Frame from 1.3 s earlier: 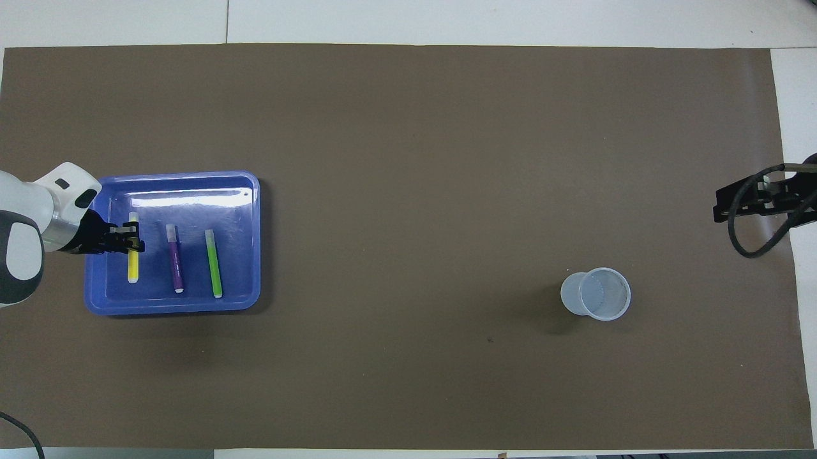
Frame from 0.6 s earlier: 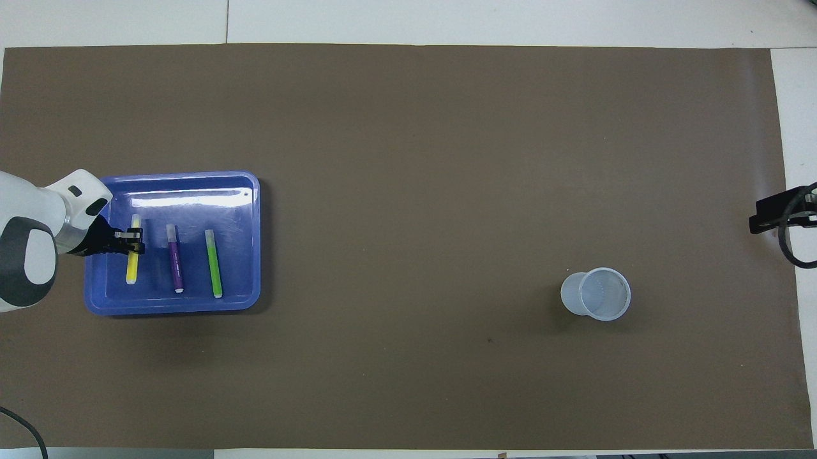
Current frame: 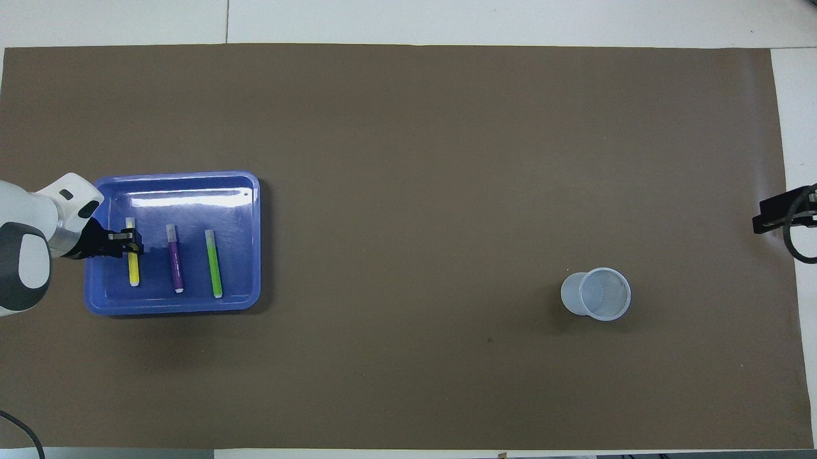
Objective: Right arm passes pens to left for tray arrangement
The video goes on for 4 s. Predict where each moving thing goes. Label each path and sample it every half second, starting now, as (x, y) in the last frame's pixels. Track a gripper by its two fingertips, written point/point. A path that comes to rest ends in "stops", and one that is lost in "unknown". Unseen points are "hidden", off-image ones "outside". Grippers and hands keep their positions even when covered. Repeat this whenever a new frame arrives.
robot's left gripper: (138, 248)/(120, 251) (147, 241)/(102, 248) (140, 218)/(91, 224) (156, 206)/(99, 211) (130, 236)/(57, 238) (148, 226)/(82, 229) (143, 225)/(74, 227) stops

